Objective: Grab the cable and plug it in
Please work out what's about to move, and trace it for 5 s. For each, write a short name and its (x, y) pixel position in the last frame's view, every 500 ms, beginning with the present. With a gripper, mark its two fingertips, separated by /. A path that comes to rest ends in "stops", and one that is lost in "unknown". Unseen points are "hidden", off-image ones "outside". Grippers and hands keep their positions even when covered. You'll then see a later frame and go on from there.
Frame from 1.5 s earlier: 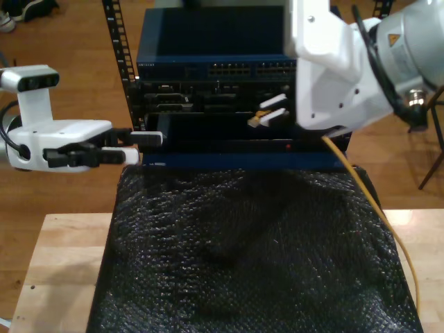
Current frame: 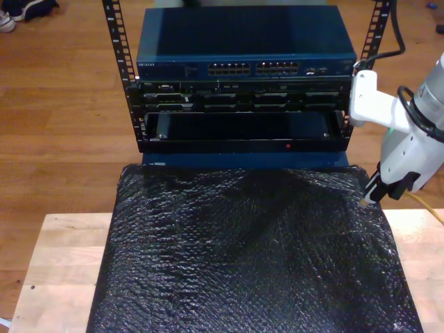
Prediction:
yellow ethernet cable: (409, 195) (409, 201) (408, 206) (406, 214) (401, 225) (392, 231) (389, 211) (391, 194) (397, 186) (404, 180) (404, 189)
robot's right gripper: (378, 198)/(378, 193) (378, 208)/(378, 203) (379, 217)/(379, 212) (376, 218)/(377, 213) (365, 226)/(365, 221) (345, 227)/(345, 222) (336, 182)/(337, 177) (331, 143)/(332, 137) (347, 127)/(348, 121) (345, 119)/(346, 113) (335, 94)/(336, 88)

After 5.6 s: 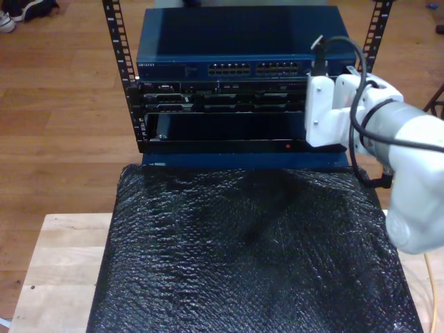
yellow ethernet cable: (402, 198) (394, 196) (386, 195) (380, 194) (375, 194) (370, 193) (367, 192) (365, 189) (363, 187) stops
robot's right gripper: (331, 92)/(331, 87) (334, 96)/(335, 91) (326, 89)/(327, 84) (308, 80)/(309, 76) (314, 72)/(315, 67) (313, 79)/(314, 75) (308, 82)/(310, 78) (307, 83)/(308, 80) (303, 79)/(304, 75) stops

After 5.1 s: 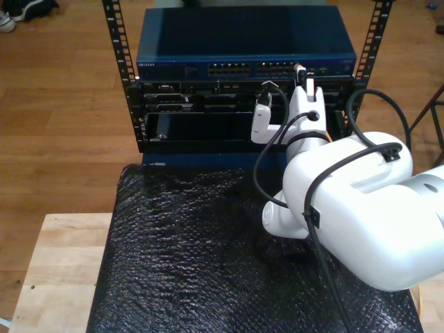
yellow ethernet cable: (363, 185) (363, 184) (363, 184) (362, 185) (362, 183) (364, 180) (366, 177) (368, 176) (366, 179) (362, 185) (362, 186)

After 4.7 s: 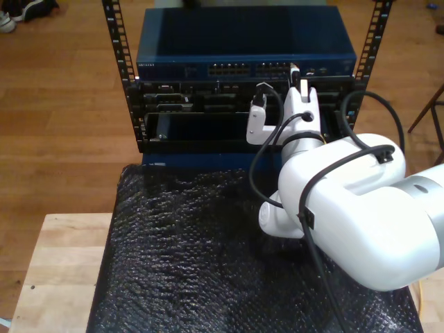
robot's right gripper: (296, 79)/(297, 76) (303, 76)/(304, 73) (303, 76)/(304, 73) (307, 74)/(309, 70) (300, 78)/(301, 74) stops

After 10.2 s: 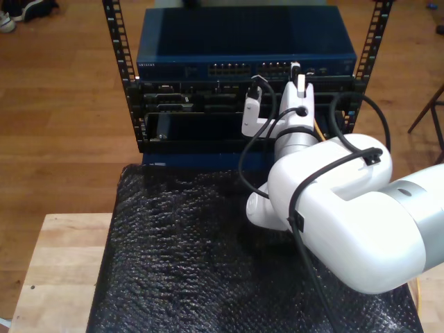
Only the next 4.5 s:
robot's right gripper: (298, 72)/(299, 69) (297, 70)/(298, 66) (294, 80)/(296, 67) (301, 79)/(304, 62) (313, 98)/(317, 73) (377, 115)/(382, 79) outside outside outside outside

